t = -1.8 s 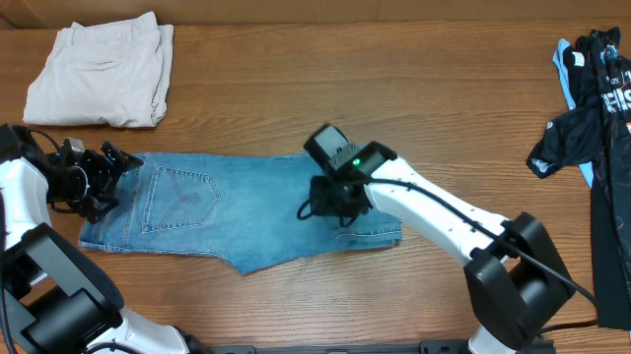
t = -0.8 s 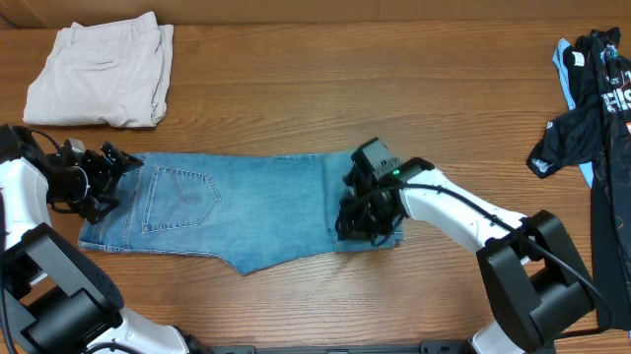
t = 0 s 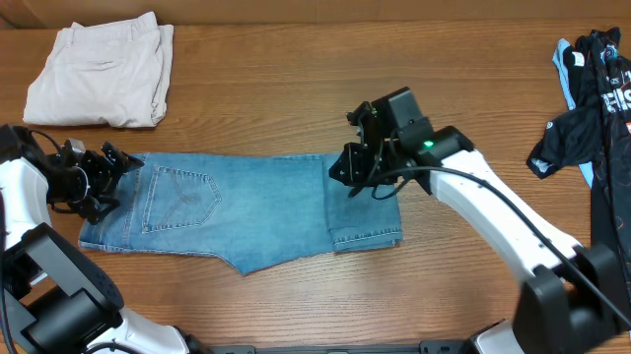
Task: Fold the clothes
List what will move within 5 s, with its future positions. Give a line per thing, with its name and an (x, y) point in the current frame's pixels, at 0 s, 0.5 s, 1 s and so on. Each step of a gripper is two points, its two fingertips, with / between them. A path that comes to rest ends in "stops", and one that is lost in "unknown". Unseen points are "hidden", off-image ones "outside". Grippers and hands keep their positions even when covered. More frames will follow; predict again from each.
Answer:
robot's right gripper: (330, 174)/(332, 174) (319, 181)/(320, 181) (346, 159)/(346, 159) (345, 172)/(345, 172) (348, 167)/(348, 167) (344, 227)/(344, 227) (344, 217)/(344, 217) (343, 225)/(343, 225) (341, 215)/(341, 216) (412, 169)/(423, 179) (403, 190)/(427, 194)

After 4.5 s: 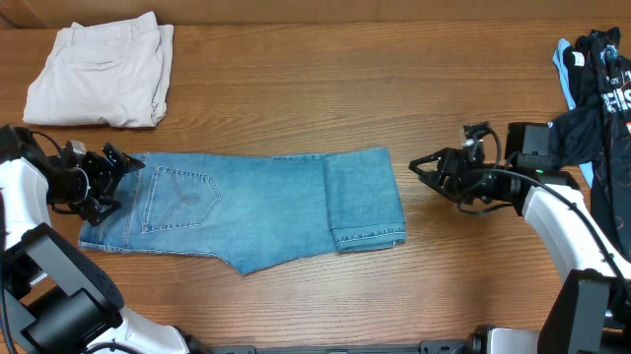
blue jeans: (243, 205) (243, 205) (243, 205) (243, 205) (266, 200) (300, 192) (293, 191) (277, 195) (271, 196) stops
robot's right gripper: (410, 168)/(420, 177) (404, 190)/(428, 193) (394, 194)/(414, 198) (384, 204)/(388, 205) (407, 194)/(408, 194) (443, 174)/(444, 174) (410, 177)/(411, 177) (368, 187)/(370, 187) (314, 191)/(336, 190) (342, 162)/(352, 164) (327, 171)/(327, 171)

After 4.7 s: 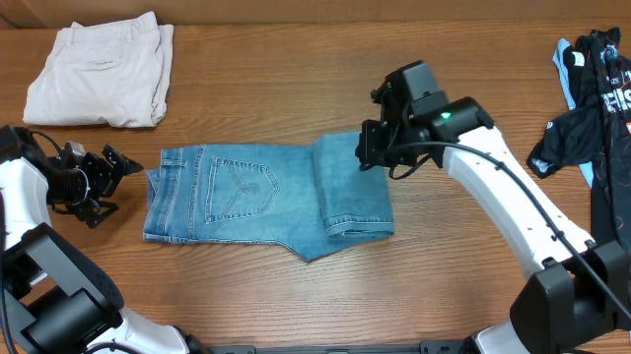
robot's left gripper: (119, 205)/(142, 167) (119, 205)/(142, 167) (119, 205)/(142, 167) (119, 205)/(142, 167) (119, 205)/(142, 167) (119, 205)/(142, 167) (120, 206)/(143, 167) (120, 206)/(143, 167) (120, 206)/(143, 167) (119, 204)/(142, 166) (114, 190)/(142, 160)
robot's right gripper: (357, 153)/(357, 153) (316, 185)/(316, 186) (314, 174)/(315, 174) (314, 156)/(314, 156) (324, 154)/(324, 154) (337, 194)/(337, 194) (336, 235)/(337, 235) (331, 207)/(331, 208) (320, 209)/(320, 209) (313, 211)/(318, 214) (346, 163)/(370, 171)

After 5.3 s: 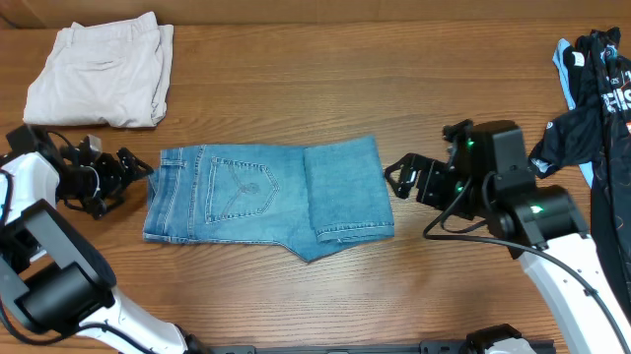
blue jeans: (271, 196) (271, 196) (277, 196) (286, 197) (246, 191) (258, 187) (286, 193) (297, 193) (307, 194) (309, 195) (312, 192)
robot's left gripper: (126, 198)/(153, 170) (143, 200)/(167, 178) (169, 192)/(179, 184) (181, 195)/(182, 194) (145, 167)/(146, 167) (185, 144)/(186, 143) (249, 142)/(250, 142) (280, 144)/(281, 143) (305, 146)/(307, 146) (324, 161)/(325, 161) (336, 161)/(348, 160)
robot's right gripper: (387, 174)/(428, 187) (404, 168)/(451, 180) (405, 167)/(452, 180) (406, 172)/(453, 184) (407, 174)/(454, 185) (396, 175)/(443, 187) (394, 175)/(439, 187) (395, 175)/(441, 186) (396, 181)/(442, 191) (398, 177)/(443, 189) (407, 174)/(451, 188)

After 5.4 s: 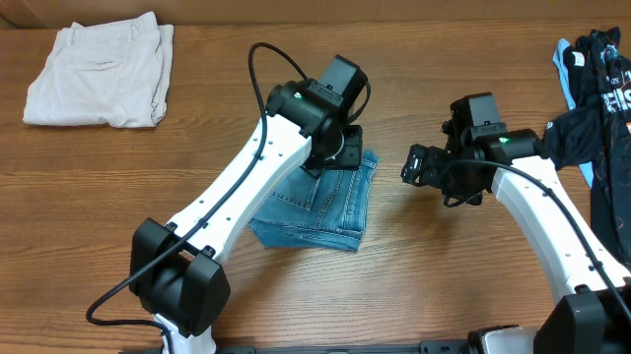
robot's left gripper: (330, 160)/(352, 160) (230, 138)/(279, 123) (214, 141)/(261, 124) (213, 145)/(261, 128) (214, 142)/(261, 124) (213, 143)/(261, 127) (213, 143)/(261, 127) (213, 143)/(261, 127) (213, 143)/(261, 128) (215, 141)/(264, 133) (246, 169)/(286, 166)
robot's right gripper: (403, 174)/(447, 188) (387, 161)/(387, 161) (328, 194)/(328, 194) (331, 224)/(331, 224) (324, 155)/(325, 155) (324, 165)/(326, 166) (322, 153)/(323, 154) (307, 214)/(309, 215) (317, 216)/(323, 219) (365, 168)/(399, 178) (414, 179)/(452, 189)

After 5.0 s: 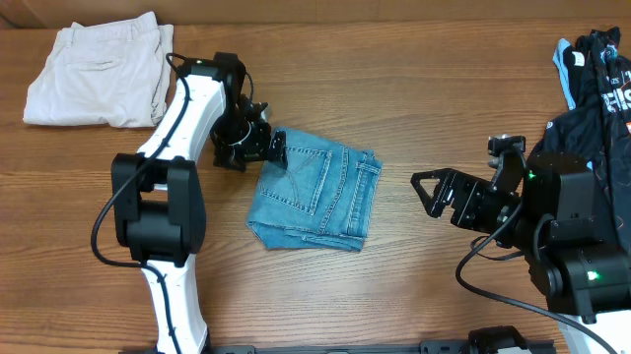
blue jeans: (314, 191) (314, 191) (320, 181) (326, 171) (292, 97) (233, 64) (188, 48) (149, 48) (126, 53) (116, 59) (108, 67)
folded beige trousers: (102, 74) (102, 74) (102, 74) (102, 74) (102, 74) (102, 74) (101, 75) (97, 77) (94, 80) stops
robot's left gripper: (246, 169)/(286, 166) (257, 175)/(293, 174) (287, 186)/(290, 186) (292, 162)/(293, 162) (253, 94)/(254, 94) (196, 67)/(197, 67) (148, 42)/(149, 41) (115, 49)/(116, 48) (97, 59)/(97, 58) (87, 78)/(88, 76) (81, 92)/(81, 90)
robot's right gripper: (414, 179)/(452, 189) (439, 165)/(484, 177) (451, 157)/(499, 170) (458, 169)/(508, 186) (457, 166)/(507, 184) (448, 164)/(498, 183) (447, 166)/(497, 186) (447, 168)/(497, 187) (446, 170)/(496, 190) stops

